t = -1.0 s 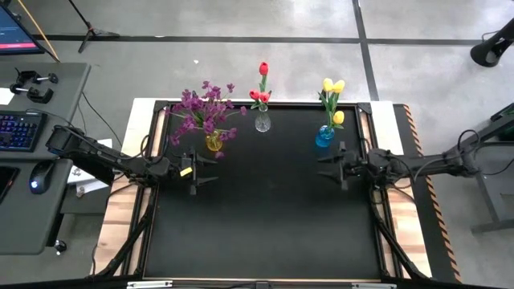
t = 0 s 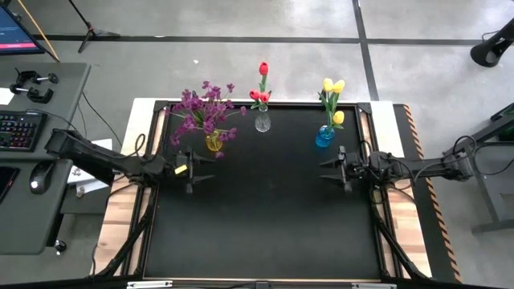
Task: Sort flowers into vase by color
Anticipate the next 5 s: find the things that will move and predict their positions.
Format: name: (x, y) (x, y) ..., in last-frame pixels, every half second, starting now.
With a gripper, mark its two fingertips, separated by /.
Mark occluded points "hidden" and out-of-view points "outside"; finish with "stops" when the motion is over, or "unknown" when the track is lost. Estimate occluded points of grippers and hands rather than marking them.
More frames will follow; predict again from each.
left gripper: (215, 161)/(215, 176) (198, 151)/(196, 164) (187, 143)/(184, 157) (191, 145)/(191, 159) (198, 152)/(200, 167) (201, 158)/(201, 174) stops
right gripper: (319, 176)/(319, 165) (322, 173)/(322, 162) (324, 166)/(326, 154) (326, 155)/(332, 143) (325, 156)/(331, 144) (324, 157)/(329, 145) (323, 157)/(328, 146) stops

